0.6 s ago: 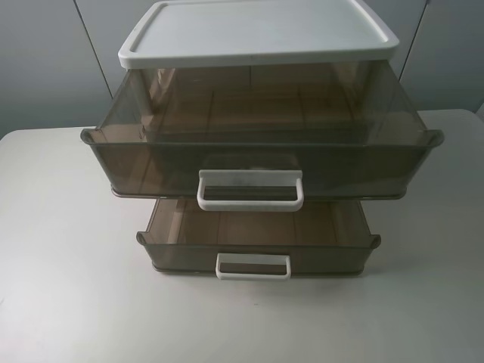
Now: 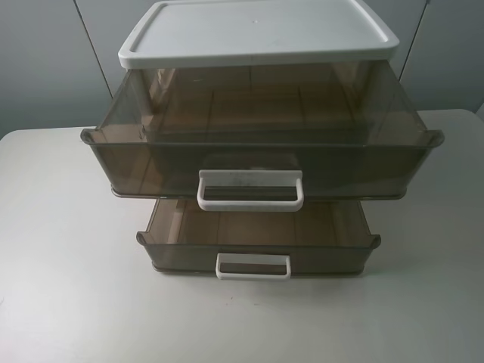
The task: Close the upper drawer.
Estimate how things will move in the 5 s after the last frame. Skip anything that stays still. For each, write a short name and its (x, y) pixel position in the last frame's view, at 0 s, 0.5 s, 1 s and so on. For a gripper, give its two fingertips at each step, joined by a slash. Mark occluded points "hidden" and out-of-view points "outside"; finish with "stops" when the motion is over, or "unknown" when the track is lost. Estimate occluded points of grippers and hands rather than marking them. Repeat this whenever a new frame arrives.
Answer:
translucent brown drawer with white handle: (259, 132) (259, 132) (259, 132) (259, 132) (259, 132) (259, 132) (260, 121) (261, 107) (259, 95) (257, 91) (257, 91)
black robot gripper: outside outside outside outside outside (170, 280)/(129, 193) (178, 224)/(154, 159) (187, 159)/(182, 116) (198, 121)/(195, 81) (193, 103)/(189, 61) (178, 101)/(171, 53)

